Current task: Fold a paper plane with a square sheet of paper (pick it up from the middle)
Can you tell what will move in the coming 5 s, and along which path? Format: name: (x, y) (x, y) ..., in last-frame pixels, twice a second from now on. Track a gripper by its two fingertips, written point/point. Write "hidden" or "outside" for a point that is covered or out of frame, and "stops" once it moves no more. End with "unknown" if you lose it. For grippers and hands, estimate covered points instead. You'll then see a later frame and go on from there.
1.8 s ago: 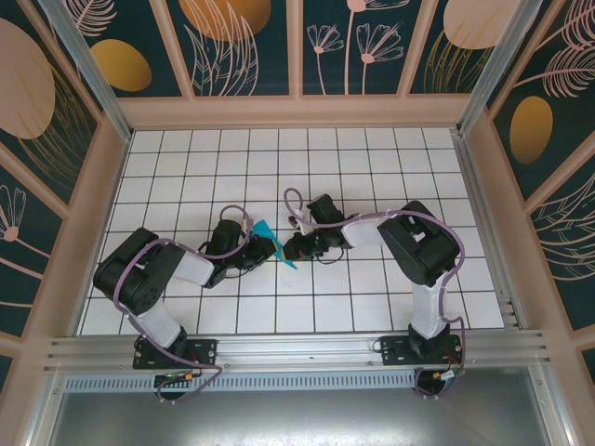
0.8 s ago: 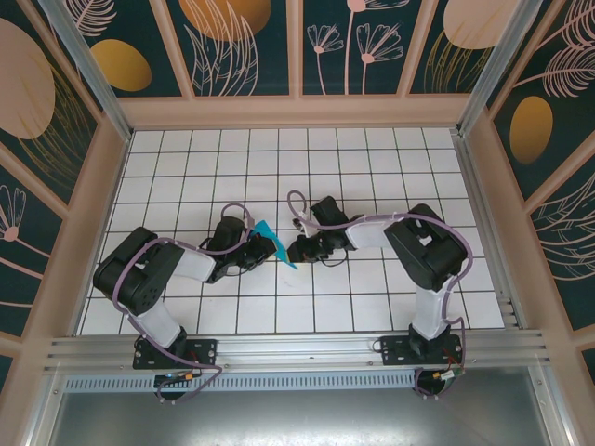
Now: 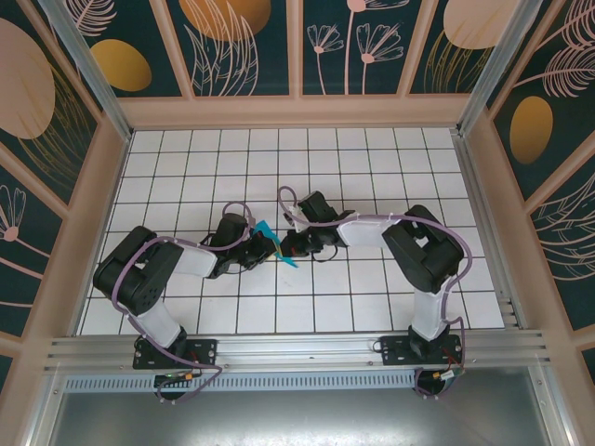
robot's right gripper: (281, 253)/(282, 253) (284, 257)/(285, 257) (286, 258)/(286, 258) (283, 255)/(284, 255) (285, 259)/(285, 259) (295, 269)/(296, 268) (285, 254)/(286, 254) (294, 267)/(294, 267) (294, 259)/(294, 258) (286, 256)/(287, 256) (288, 257)/(288, 257)

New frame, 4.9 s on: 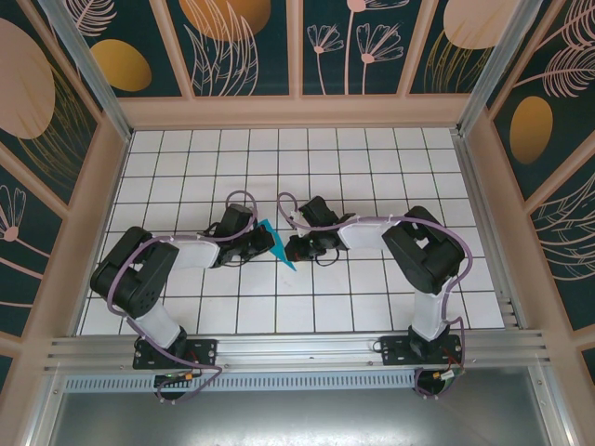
blue folded paper: (269, 241) (269, 241) (268, 240) (268, 240) (268, 240) (267, 239) (267, 239) (268, 239) (268, 240) (271, 235) (278, 222)
robot's left gripper: (272, 242)/(273, 242) (269, 240)/(271, 239) (264, 238)/(266, 238) (255, 234)/(256, 233) (242, 227)/(244, 226) (219, 211)/(225, 207) (230, 228)/(248, 218) (255, 241)/(276, 230) (253, 246)/(266, 236) (256, 245)/(259, 242) (267, 223)/(268, 223)
robot's right gripper: (288, 257)/(288, 256) (288, 257)/(288, 257) (288, 257)/(288, 257) (287, 256)/(287, 256) (287, 256)/(287, 255) (287, 253)/(289, 253) (304, 214)/(325, 215) (327, 219)/(350, 222) (327, 219)/(348, 223) (327, 219)/(348, 223) (333, 219)/(354, 224)

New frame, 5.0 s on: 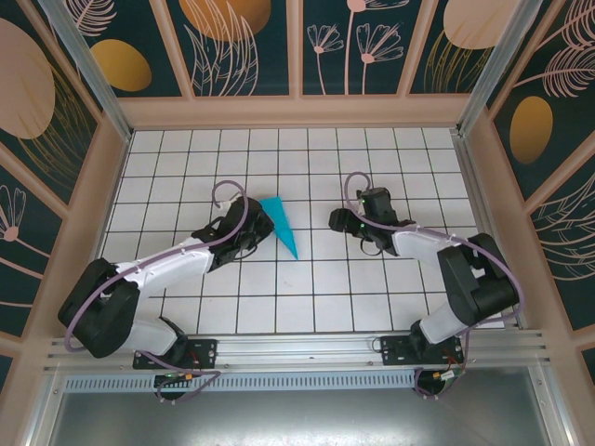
blue folded paper: (278, 222) (293, 237) (298, 244) (297, 244) (297, 244) (298, 245) (302, 244) (317, 238) (320, 233) (319, 216) (319, 199)
robot's left gripper: (268, 223)/(268, 222) (289, 232)/(289, 232) (285, 245)/(285, 245) (285, 244)/(285, 244) (285, 244)/(285, 244) (285, 244)/(285, 244) (278, 246)/(285, 242) (248, 243)/(274, 230) (244, 246)/(271, 233) stops
robot's right gripper: (334, 219)/(355, 223) (327, 218)/(344, 220) (302, 245)/(312, 244) (302, 249)/(312, 248) (297, 250)/(309, 248) (297, 257)/(308, 256) (303, 251)/(305, 251) (321, 243)/(324, 243) (320, 245)/(324, 245) (320, 217)/(321, 217) (322, 199)/(326, 199)

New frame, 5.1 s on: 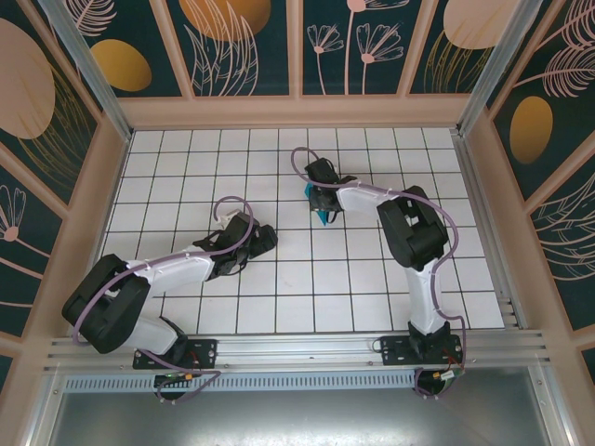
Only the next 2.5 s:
robot's left gripper: (242, 249)/(269, 236) (241, 248)/(268, 235) (206, 196)/(236, 183) (146, 216)/(179, 202) (148, 216)/(181, 206) (159, 209)/(193, 203)
robot's right gripper: (321, 200)/(326, 200) (320, 200)/(326, 200) (328, 148)/(353, 153) (427, 189)/(456, 207) (421, 203)/(451, 216) (403, 202)/(435, 208)

